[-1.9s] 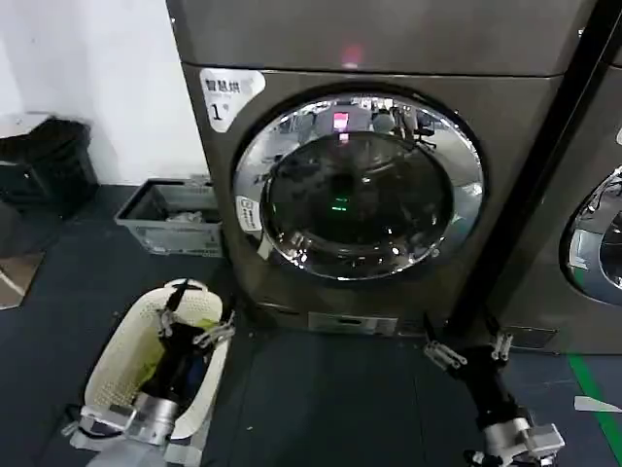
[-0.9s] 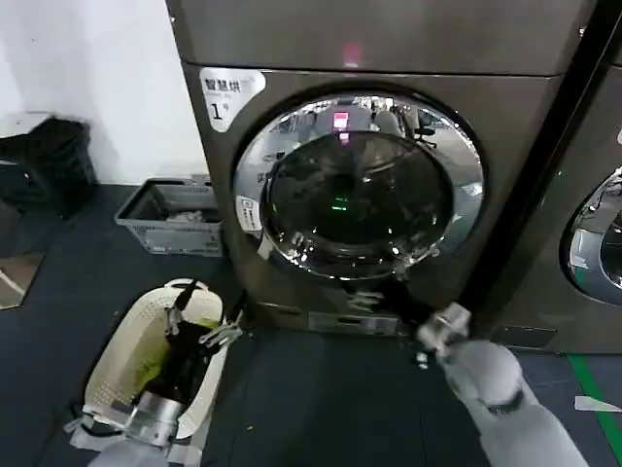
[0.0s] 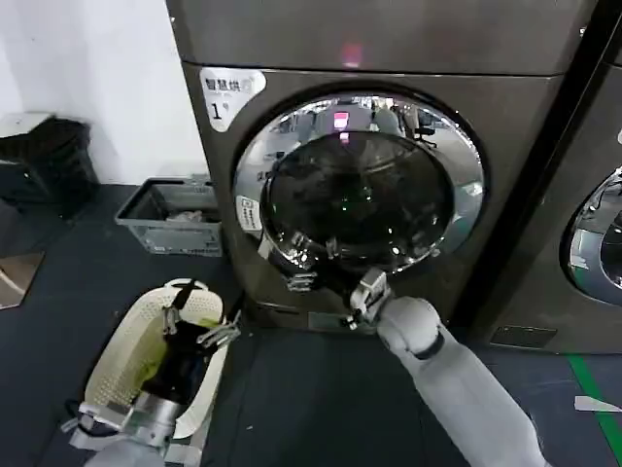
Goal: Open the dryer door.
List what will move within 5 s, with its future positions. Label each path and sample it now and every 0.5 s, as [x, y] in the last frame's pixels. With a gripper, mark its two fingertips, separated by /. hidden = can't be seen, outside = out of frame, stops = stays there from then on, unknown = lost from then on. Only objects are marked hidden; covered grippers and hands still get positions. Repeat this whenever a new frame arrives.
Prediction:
round chrome-rimmed glass dryer door: [358, 188] [358, 188] [357, 190] [356, 193] [355, 197] [352, 206] [350, 214] [348, 231] [357, 246] [369, 254] [379, 259]
robot's left gripper: [210, 276]/[248, 286] [210, 277]/[248, 287] [211, 278]/[249, 287] [210, 277]/[248, 286] [198, 273]/[236, 282] [150, 269]/[192, 275] [94, 259]/[138, 261] [63, 256]/[107, 255] [70, 241]/[112, 241] [149, 226]/[185, 235] [214, 236]/[247, 252]
robot's right gripper: [275, 262]/[299, 239] [251, 248]/[276, 225] [239, 243]/[264, 220] [228, 245]/[253, 223] [219, 283]/[241, 255] [221, 303]/[242, 270] [222, 324]/[240, 284] [230, 367]/[242, 317] [259, 405]/[263, 348] [284, 421]/[284, 362] [320, 407]/[323, 354]

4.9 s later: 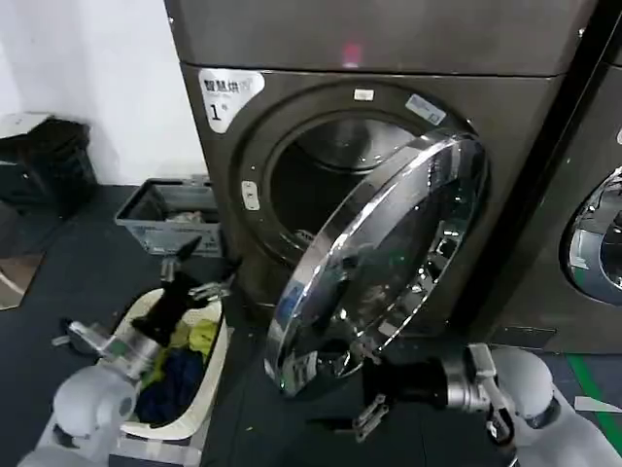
round chrome-rimmed glass dryer door: [379, 259] [380, 260] [396, 272] [436, 287] [481, 302] [522, 313] [548, 311] [567, 306] [577, 294] [586, 283] [590, 277]
robot's left gripper: [204, 233]/[237, 248] [257, 254]/[288, 275] [294, 266]/[324, 291] [332, 288]/[359, 321] [386, 318]/[412, 358] [430, 331]/[455, 376] [471, 339]/[496, 386] [510, 336]/[538, 384] [550, 328]/[580, 377] [566, 305]/[599, 351] [535, 288]/[564, 327]
robot's right gripper: [313, 414]/[315, 358] [365, 378]/[372, 336] [437, 327]/[454, 293] [520, 277]/[552, 255] outside outside outside outside stops

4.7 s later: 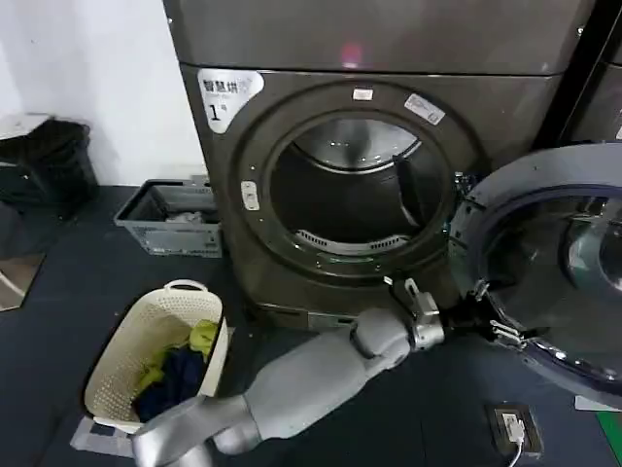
robot's left gripper: [549, 294]/[580, 336] [539, 285]/[569, 324] [572, 285]/[609, 331] [519, 258]/[553, 300] [446, 254]/[468, 301] [336, 296]/[343, 337] [257, 306]/[257, 343] [211, 317]/[209, 353] [181, 324]/[179, 359] [152, 320]/[149, 354] [146, 327]/[141, 362]

